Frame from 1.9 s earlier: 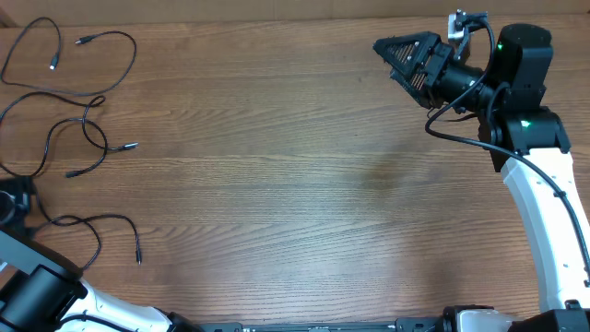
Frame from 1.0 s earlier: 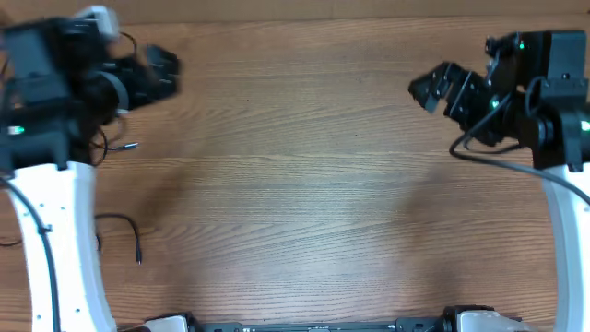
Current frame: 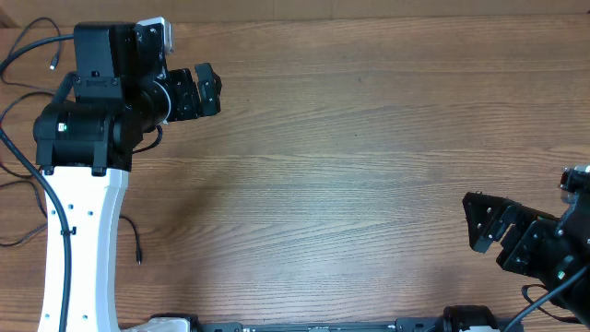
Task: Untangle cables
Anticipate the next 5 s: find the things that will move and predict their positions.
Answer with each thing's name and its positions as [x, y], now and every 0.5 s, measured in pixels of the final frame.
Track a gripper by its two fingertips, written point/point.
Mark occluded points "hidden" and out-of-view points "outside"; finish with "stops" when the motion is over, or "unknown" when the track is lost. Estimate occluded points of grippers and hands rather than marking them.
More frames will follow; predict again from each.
robot's right gripper: [469, 199]/[526, 216] [472, 192]/[530, 209] [439, 166]/[491, 172] [418, 184]/[466, 177] [413, 188]/[461, 177] [420, 184]/[469, 175] [419, 187]/[467, 182] stops

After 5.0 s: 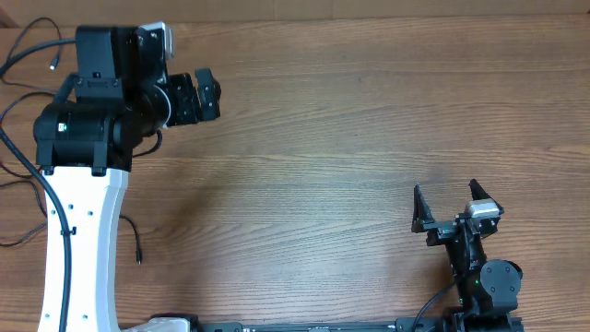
robot's left gripper: [166, 100]/[218, 91] [166, 130]/[218, 121] [160, 189]/[212, 181] [150, 199]/[203, 196] [156, 200]/[206, 197] [153, 193]/[205, 192] [148, 185]/[202, 184] [153, 196]/[202, 192] stops

